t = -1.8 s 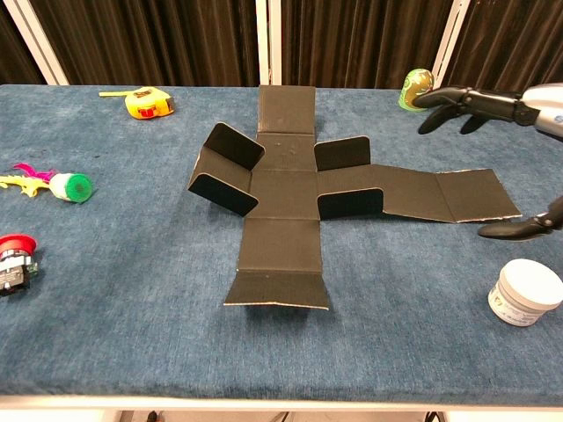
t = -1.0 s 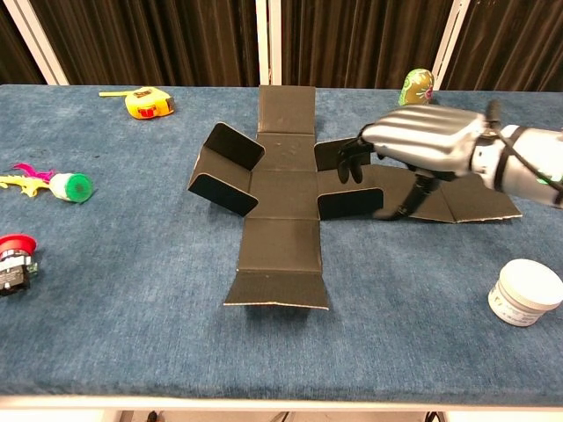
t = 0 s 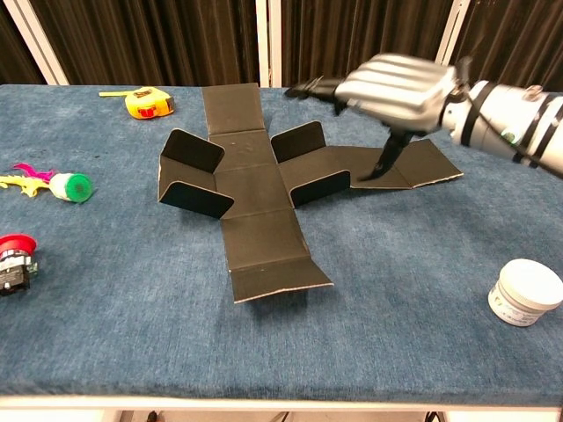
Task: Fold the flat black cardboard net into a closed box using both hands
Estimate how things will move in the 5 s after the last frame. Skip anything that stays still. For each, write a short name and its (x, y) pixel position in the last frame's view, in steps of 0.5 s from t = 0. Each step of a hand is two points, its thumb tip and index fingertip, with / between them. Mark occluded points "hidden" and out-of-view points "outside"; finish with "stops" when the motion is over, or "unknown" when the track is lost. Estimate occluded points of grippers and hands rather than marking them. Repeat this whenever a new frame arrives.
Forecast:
black cardboard box net: (278, 187) (278, 187) (278, 187) (276, 188) (270, 198) (267, 211) (267, 211) (267, 218) (272, 214) (274, 210) (269, 209)
left hand: outside outside outside outside outside (98, 200)/(144, 96) (125, 218)/(174, 123) (175, 213)/(207, 110) (204, 224)/(230, 129) (225, 238)/(245, 154) (232, 248)/(242, 177)
right hand: (359, 179)/(287, 93) (371, 185)/(318, 117) (378, 192)/(342, 137) (367, 197)/(338, 145) (359, 198)/(333, 150) (354, 202)/(325, 152) (353, 203)/(325, 152) (347, 191)/(304, 137) (343, 175)/(276, 128) (335, 165)/(248, 125) (322, 166)/(222, 124)

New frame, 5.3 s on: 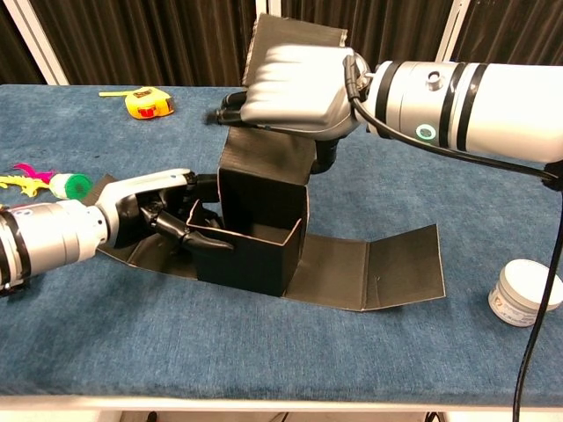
black cardboard box net: (264, 211) (255, 206) (242, 197) (217, 155) (155, 59) (164, 46) (180, 70) (200, 99) (211, 133) (227, 172) (236, 200)
left hand: (232, 247)/(236, 183) (221, 235)/(224, 170) (203, 211)/(205, 146) (178, 161)/(184, 116) (119, 35)/(134, 37) (135, 4)/(146, 24) (148, 42)/(163, 62) (174, 94)/(178, 83) (188, 142)/(191, 105) (211, 197)/(212, 137) (225, 228)/(229, 164)
right hand: (315, 171)/(208, 119) (325, 171)/(235, 113) (341, 160)/(274, 98) (361, 88)/(365, 27) (487, 69)/(508, 12) (379, 154)/(329, 58) (318, 57)/(281, 0) (282, 71)/(255, 0) (265, 109)/(226, 26) (285, 178)/(254, 142) (291, 210)/(263, 179)

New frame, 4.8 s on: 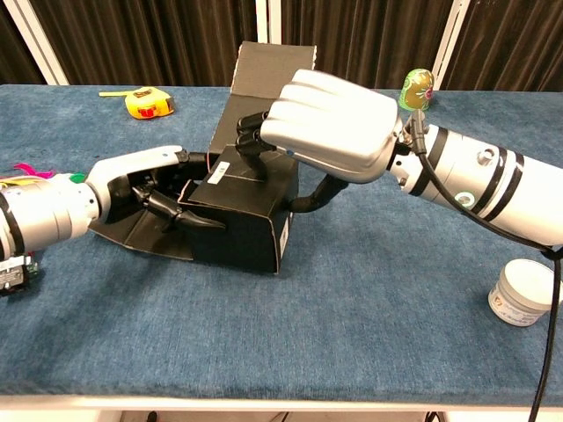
black cardboard box net: (238, 195) (235, 207) (240, 209) (241, 210) (242, 211) (241, 210) (243, 209) (244, 208) (246, 208) stops
left hand: (224, 226)/(229, 160) (227, 232)/(230, 169) (230, 241)/(233, 171) (233, 237)/(235, 173) (235, 234)/(236, 173) (234, 233)/(236, 172) (232, 236)/(237, 172) (230, 241)/(238, 173) (234, 242)/(239, 172) (233, 237)/(239, 171) (233, 236)/(238, 169)
right hand: (289, 206)/(259, 173) (294, 215)/(268, 187) (296, 223)/(268, 195) (297, 228)/(270, 201) (295, 231)/(269, 206) (297, 239)/(265, 217) (301, 246)/(266, 221) (312, 256)/(268, 215) (316, 266)/(277, 229) (313, 263)/(273, 230) (313, 256)/(272, 225)

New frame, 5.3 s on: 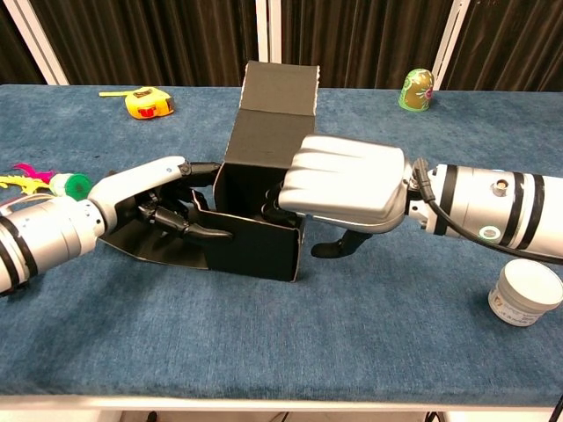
black cardboard box net: (249, 205) (253, 201) (256, 192) (253, 195) (253, 195) (234, 181) (226, 172) (226, 146) (241, 65) (272, 77) (274, 107)
left hand: (232, 235)/(238, 169) (233, 235)/(236, 167) (228, 229)/(230, 153) (202, 202)/(209, 128) (169, 172)/(177, 96) (159, 164)/(166, 92) (140, 152)/(144, 75) (121, 159)/(124, 83) (120, 215)/(136, 162) (167, 154)/(194, 108) (203, 117)/(233, 91)
right hand: (312, 251)/(271, 222) (325, 243)/(223, 176) (356, 225)/(276, 126) (388, 253)/(353, 141) (317, 259)/(328, 168) (278, 226)/(299, 141) (263, 211)/(287, 136) (251, 187)/(281, 126) (259, 109)/(303, 76) (289, 122)/(336, 85) (280, 163)/(321, 104)

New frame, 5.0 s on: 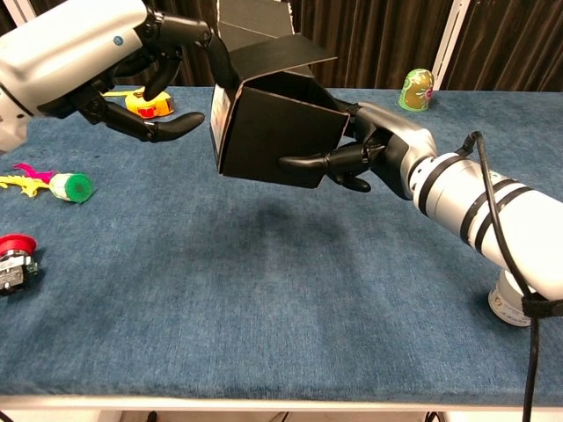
black cardboard box net: (274, 107) (269, 123) (271, 130) (274, 145) (270, 156) (266, 163) (269, 169) (269, 165) (270, 157) (275, 146) (269, 153)
left hand: (203, 117)/(233, 91) (207, 114)/(247, 52) (222, 140)/(263, 101) (234, 183)/(274, 147) (235, 215)/(270, 170) (231, 231)/(263, 180) (232, 233)/(262, 188) (225, 232)/(265, 175) (211, 224)/(264, 152) (176, 189)/(233, 107) (134, 155)/(174, 58)
right hand: (280, 163)/(321, 104) (276, 178)/(315, 116) (277, 188)/(315, 123) (287, 203)/(313, 129) (292, 212)/(308, 133) (292, 218)/(304, 140) (291, 222)/(306, 147) (290, 218)/(306, 144) (290, 211)/(307, 138) (292, 203)/(311, 131) (288, 213)/(307, 134)

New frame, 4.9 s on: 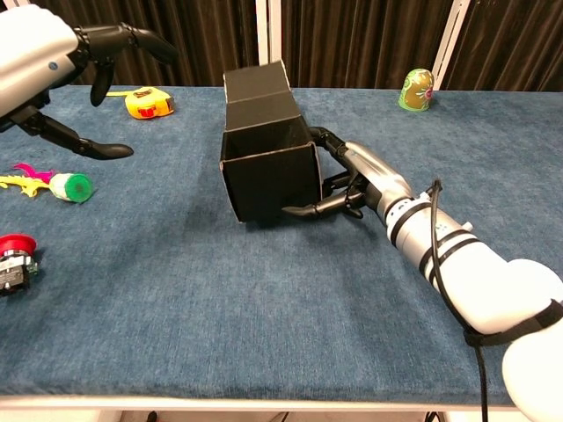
black cardboard box net: (269, 151) (268, 161) (268, 163) (268, 163) (271, 161) (280, 147) (276, 122) (274, 136) (263, 180) (254, 184) (261, 186)
left hand: (132, 151)/(174, 60) (140, 172)/(173, 53) (173, 200)/(195, 105) (212, 214)/(222, 142) (239, 208)/(242, 147) (259, 196)/(252, 140) (249, 180)/(240, 115) (248, 196)/(243, 131) (238, 203)/(234, 143) (226, 212)/(226, 150) (206, 224)/(216, 158)
right hand: (283, 209)/(304, 133) (305, 228)/(320, 141) (381, 167)/(390, 53) (416, 99)/(457, 3) (434, 115)/(443, 15) (439, 128)/(461, 31) (371, 119)/(388, 59) (291, 78)/(276, 19) (244, 150)/(236, 60) (256, 171)/(231, 72) (267, 178)/(238, 80)

